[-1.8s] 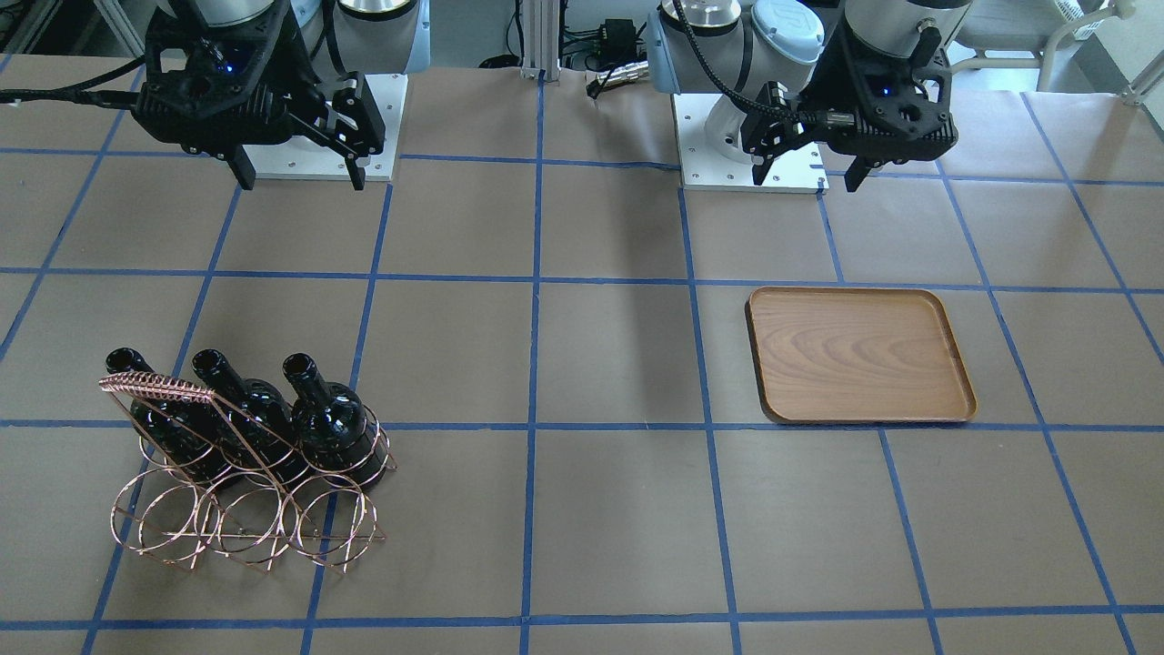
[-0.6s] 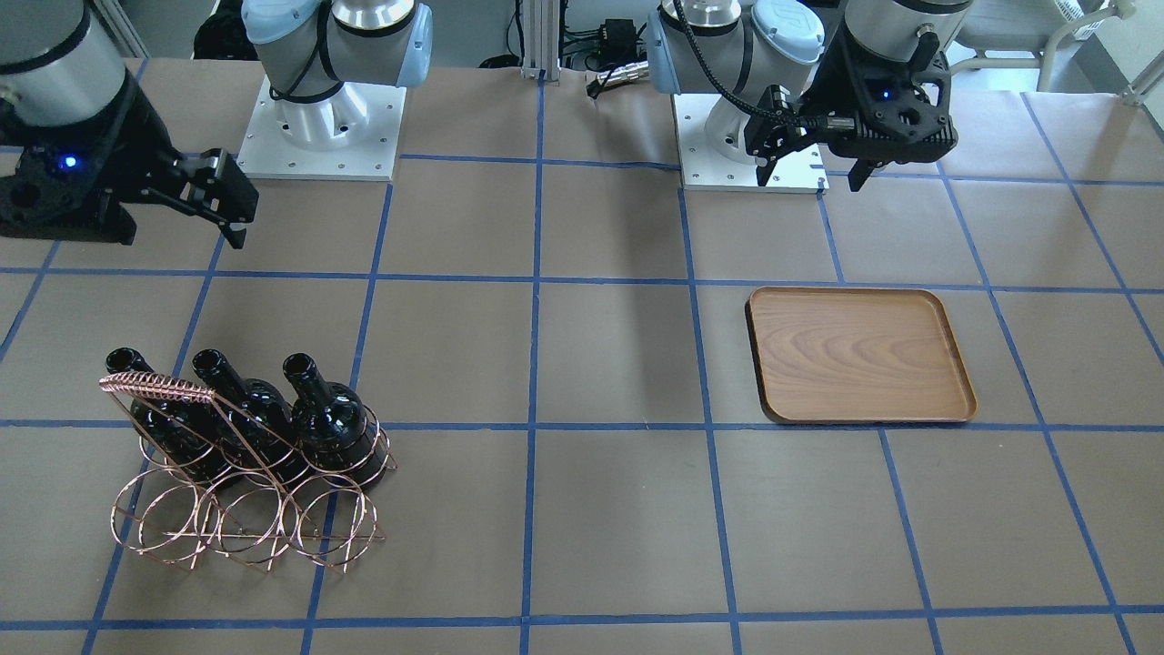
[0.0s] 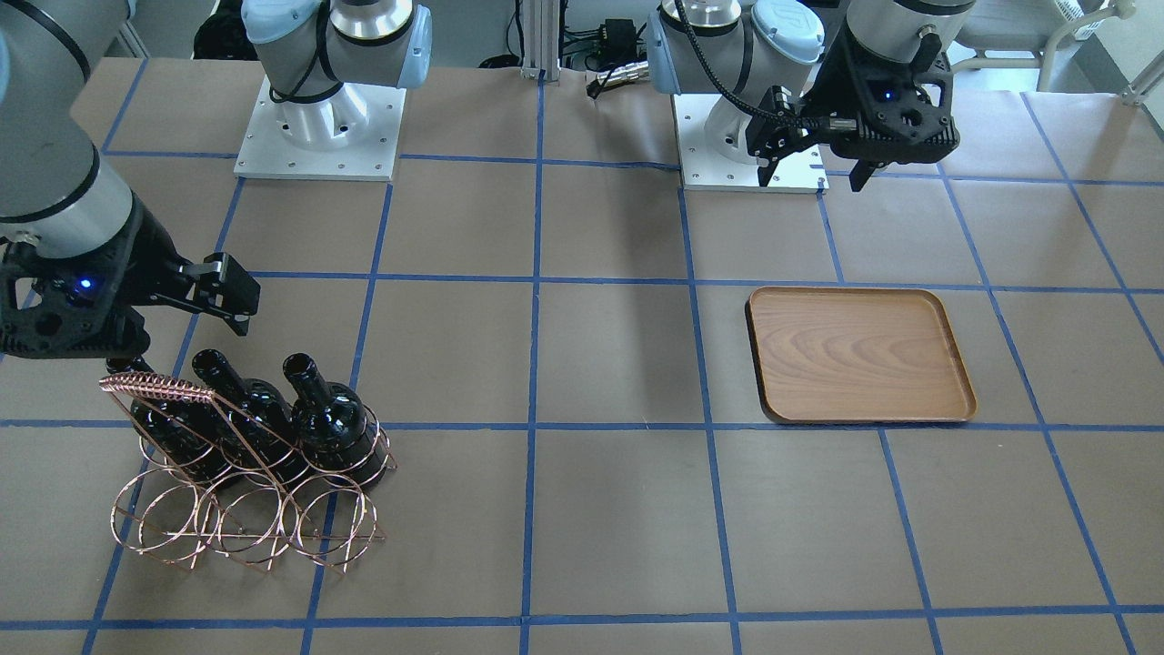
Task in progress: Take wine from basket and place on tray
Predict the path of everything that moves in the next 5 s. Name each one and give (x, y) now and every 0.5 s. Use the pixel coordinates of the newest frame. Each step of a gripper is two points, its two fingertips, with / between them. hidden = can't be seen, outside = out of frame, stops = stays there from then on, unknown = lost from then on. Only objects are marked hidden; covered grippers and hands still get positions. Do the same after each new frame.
dark wine bottle: (256, 424) (256, 424) (256, 424) (256, 424) (256, 424) (256, 424) (256, 424) (256, 424) (239, 396) (252, 342) (349, 297)
robot's right gripper: (243, 323)/(147, 323) (259, 354)/(174, 355) (271, 359)/(196, 360) (264, 367)/(217, 368) (233, 370)/(231, 370) (237, 368)/(208, 368) (256, 387)/(181, 388) (241, 398)/(198, 398) (221, 378)/(186, 378) (185, 261)/(145, 260) (324, 235)/(290, 233)

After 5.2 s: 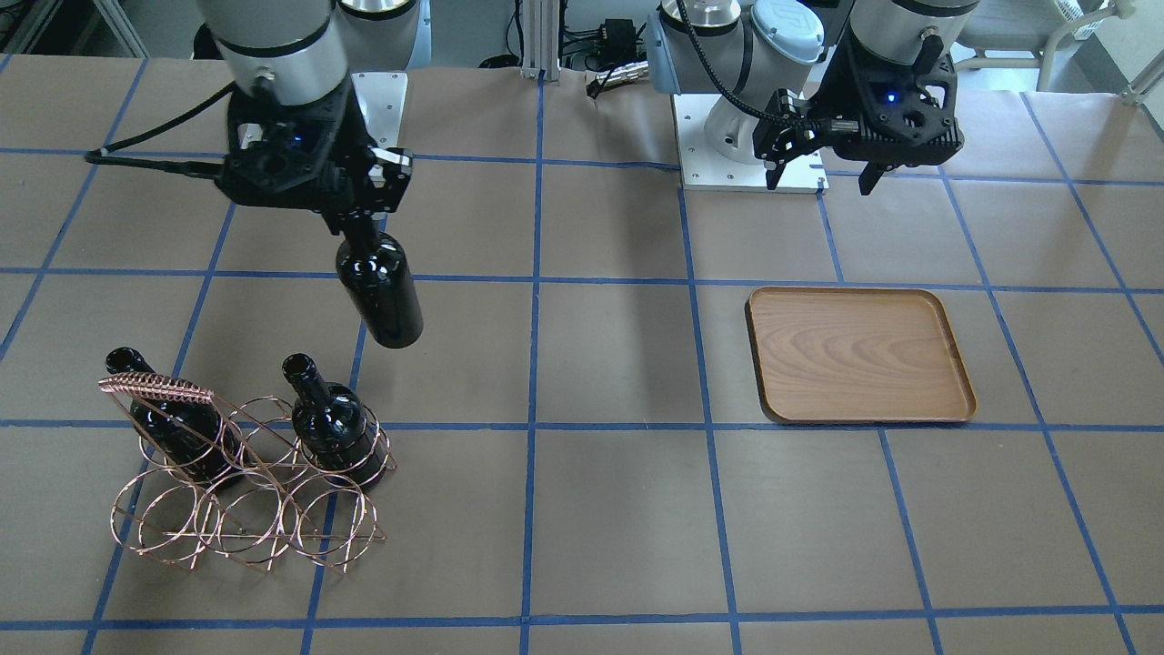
dark wine bottle: (378, 284) (501, 312) (537, 323) (560, 331) (575, 340) (590, 348) (598, 353) stops
robot's left gripper: (856, 192)/(771, 188) (855, 190)/(769, 185) (856, 190)/(771, 186) (855, 186)/(770, 182) (856, 183)/(771, 179) (856, 185)/(771, 180) (870, 189)/(785, 181) (893, 201)/(808, 188) (890, 207)/(806, 194) (878, 216)/(794, 203) (853, 223)/(768, 209)
robot's right gripper: (377, 233)/(345, 230) (512, 262)/(484, 256) (572, 287)/(545, 281) (576, 285)/(549, 279) (596, 299)/(570, 291) (617, 307)/(591, 300) (623, 304)/(588, 294) (635, 299)/(565, 282) (566, 282)/(483, 266) (468, 263)/(375, 252) (358, 249)/(256, 244)

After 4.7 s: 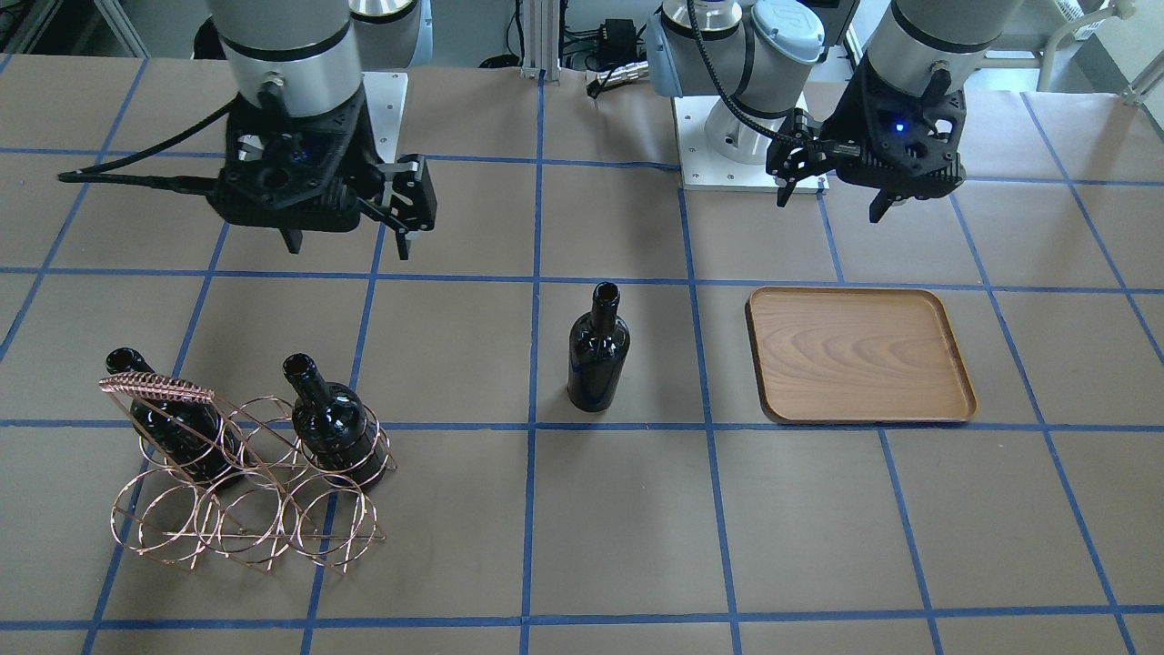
robot's left gripper: (867, 218)/(782, 205) (824, 231)/(738, 217) (726, 256)/(642, 239) (668, 290)/(588, 269) (642, 311)/(568, 290) (633, 325)/(571, 307) (625, 334)/(573, 319) (612, 330)/(584, 322) (634, 331)/(565, 311) (630, 322)/(574, 306) (613, 317)/(587, 309)
robot's right gripper: (405, 255)/(308, 247) (347, 247)/(244, 244) (345, 253)/(242, 250) (343, 251)/(239, 248) (343, 250)/(238, 247) (341, 250)/(237, 247) stops

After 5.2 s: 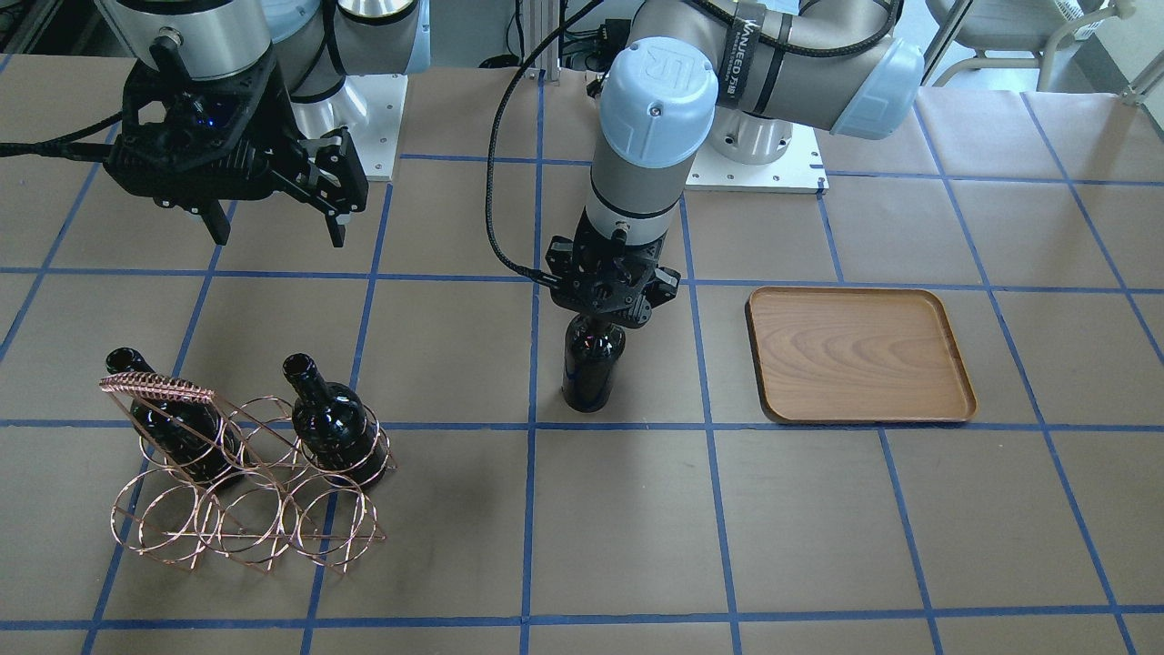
dark wine bottle: (593, 355) (652, 360) (765, 347) (832, 337) (883, 328) (904, 324) stops
robot's left gripper: (614, 316)/(588, 309) (672, 318)/(645, 310) (801, 305)/(773, 296) (890, 287)/(863, 278) (941, 280)/(916, 270) (957, 289)/(933, 279) (953, 290)/(929, 280) (964, 288)/(924, 272) (1000, 245)/(922, 227) (936, 224)/(849, 221) (824, 220)/(737, 207)

